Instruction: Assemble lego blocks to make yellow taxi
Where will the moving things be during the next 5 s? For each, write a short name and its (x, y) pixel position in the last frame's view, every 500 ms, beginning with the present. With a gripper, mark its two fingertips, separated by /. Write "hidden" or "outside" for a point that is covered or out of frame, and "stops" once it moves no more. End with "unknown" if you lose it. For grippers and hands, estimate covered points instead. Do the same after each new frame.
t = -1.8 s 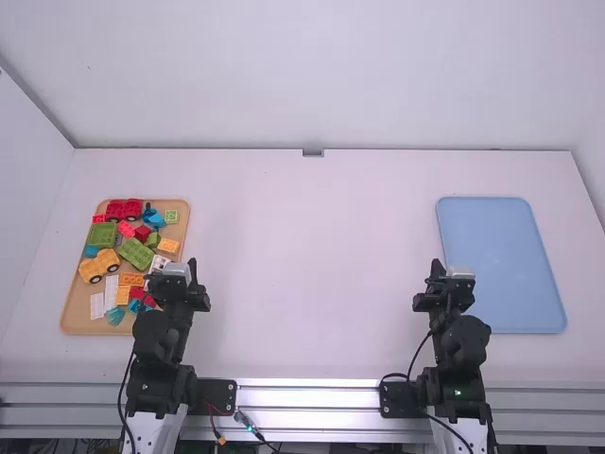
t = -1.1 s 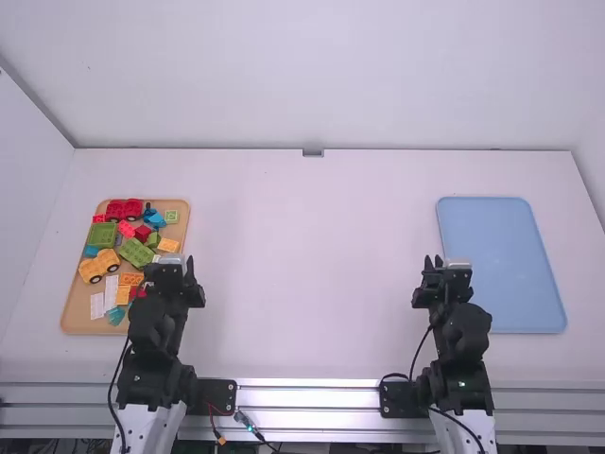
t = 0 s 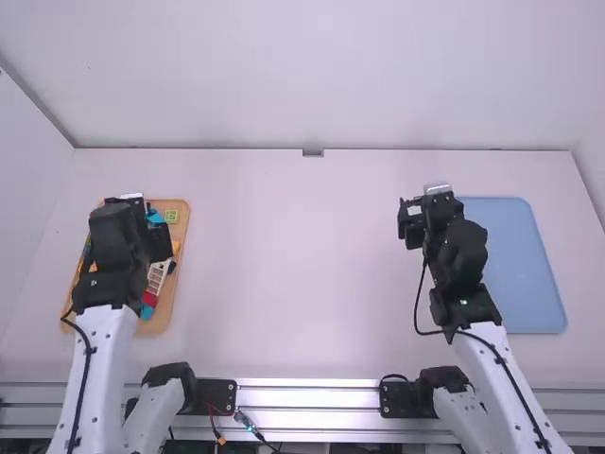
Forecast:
yellow wheeled car base: (99, 266) (99, 266) (99, 266) (99, 266) (99, 266) (99, 266) (99, 266) (100, 264) (108, 253) (118, 238) (199, 238)
robot's left gripper: (123, 235)/(159, 229) (60, 228)/(107, 231) (76, 226)/(105, 249) (86, 235)/(106, 259) (95, 244)/(113, 266) (104, 256)/(120, 276) (102, 254)/(118, 275) (102, 257)/(113, 277) (103, 258)/(112, 274) (123, 231)/(133, 246) (199, 201)/(207, 218)
robot's right gripper: (401, 199)/(437, 191) (384, 181)/(427, 167) (377, 174)/(421, 160) (376, 171)/(421, 159) (376, 171)/(421, 160) (376, 170)/(421, 159) (372, 170)/(416, 158) stops

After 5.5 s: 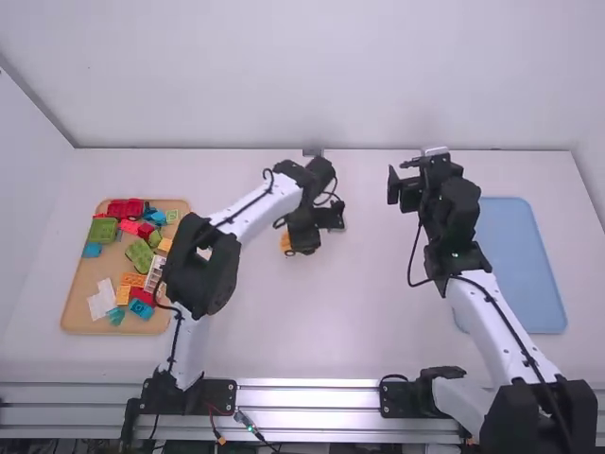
yellow wheeled car base: (299, 242) (305, 270) stops
robot's left gripper: (304, 232)/(308, 252) (310, 270)/(312, 290) (301, 256)/(306, 291) (207, 144)/(235, 177) (89, 206)/(135, 207) (82, 291)/(124, 283) (94, 290)/(126, 291) (104, 293)/(128, 294) (107, 292)/(130, 292) (111, 298)/(132, 297) (101, 302)/(132, 296)

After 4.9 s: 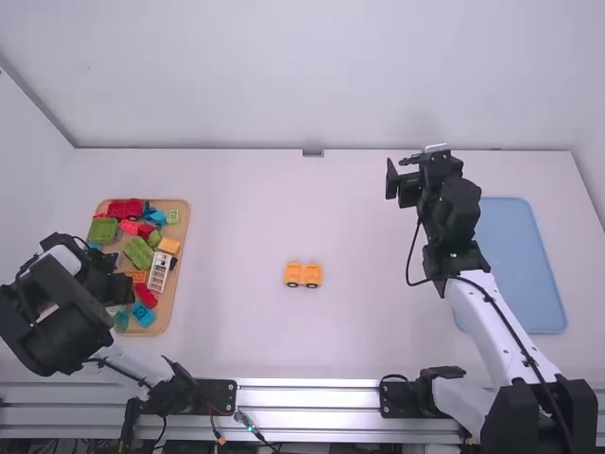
robot's left gripper: (107, 305)/(134, 301) (110, 303)/(131, 291) (116, 294)/(130, 283) (122, 300)/(134, 290) (123, 304)/(136, 294) (125, 300)/(132, 295) (125, 302)/(137, 293) (129, 301)/(135, 296) (115, 278)/(122, 273) (170, 202)/(178, 204) (251, 197)/(256, 204)
robot's right gripper: (389, 160)/(435, 150) (386, 161)/(433, 150) (386, 163)/(432, 153) (386, 164)/(432, 154) (387, 164)/(432, 153) (386, 164)/(432, 153) (386, 164)/(432, 153) (385, 165)/(430, 153) (360, 167)/(404, 151) (331, 168)/(358, 153) (311, 188)/(322, 179)

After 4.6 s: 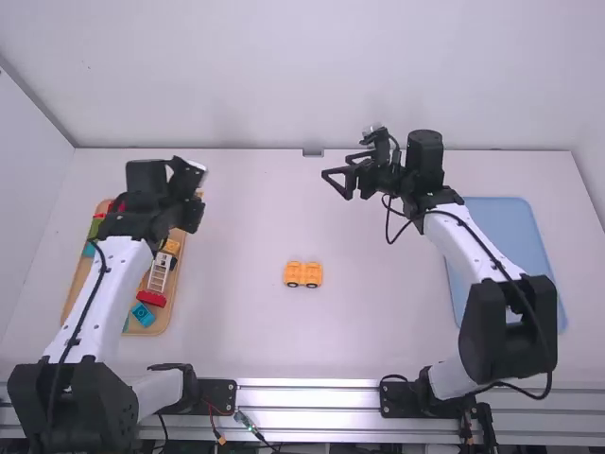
small yellow brick: (196, 197) hidden hidden hidden hidden hidden hidden hidden (312, 204) (308, 209) (304, 215)
robot's left gripper: (189, 199)/(197, 202) (262, 198)/(267, 205) (282, 196)/(285, 203) (295, 196)/(298, 204) (299, 196)/(302, 204) (300, 193)/(303, 201) (299, 190)/(305, 204) (289, 191)/(304, 228) (287, 188)/(294, 222) (296, 196)/(295, 233) (298, 199)/(298, 233)
robot's right gripper: (323, 174)/(345, 159) (306, 192)/(316, 184) (302, 199)/(311, 194) (300, 200)/(309, 194) (297, 200)/(305, 195) (300, 197)/(307, 194) (300, 197)/(305, 195) (311, 198)/(316, 194) (309, 211)/(311, 202) (307, 222)/(307, 212) (303, 224)/(302, 213)

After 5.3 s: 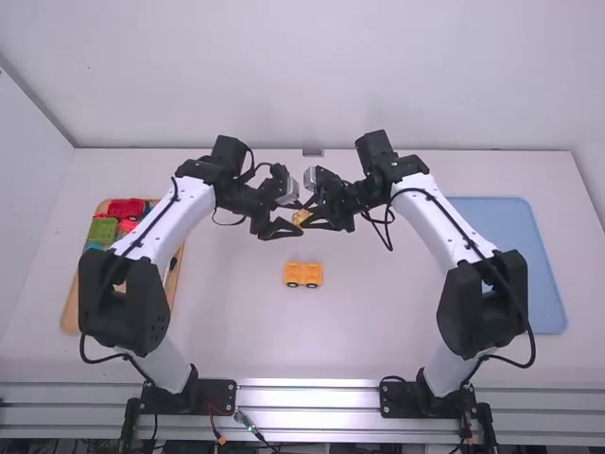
small yellow brick: (302, 218) (302, 215) (293, 224) (272, 247) (258, 267) (255, 265) stops
robot's left gripper: (302, 207)/(302, 232) (301, 213)/(301, 225) (301, 213)/(301, 223) (265, 247)/(265, 257) (258, 262)/(258, 277) (260, 246)/(260, 281) (236, 224)/(236, 261) (247, 240)/(244, 276) (252, 240)/(247, 275) (256, 255)/(252, 278) (254, 262)/(252, 277)
robot's right gripper: (302, 224)/(302, 213) (304, 222)/(303, 211) (304, 235)/(303, 199) (321, 223)/(328, 191) (325, 218)/(334, 188) (318, 222)/(326, 190) (314, 239)/(319, 205) (311, 279)/(311, 242) (304, 284)/(307, 247) stops

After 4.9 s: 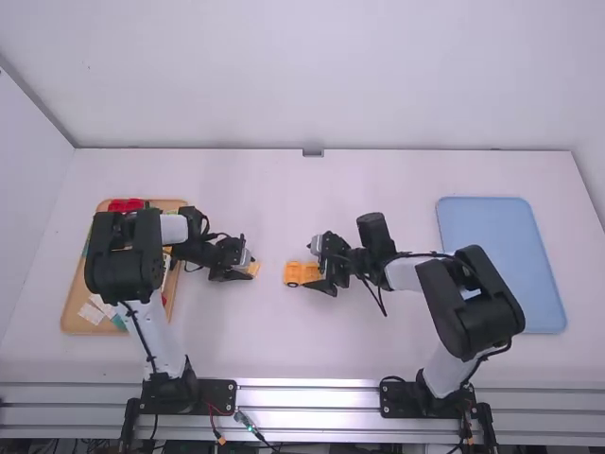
small yellow brick: (251, 268) (253, 267) (254, 266) (254, 266) (254, 266) (254, 264) (253, 263) (253, 264) (254, 260) (257, 258) (259, 256)
robot's left gripper: (255, 261)/(252, 278) (254, 267)/(253, 277) (259, 257)/(257, 270) (261, 240)/(259, 274) (259, 249)/(261, 279) (258, 251)/(261, 269) (257, 247)/(262, 277) (255, 252)/(259, 275) (256, 248)/(259, 271) (257, 255)/(259, 267) (256, 256)/(258, 266)

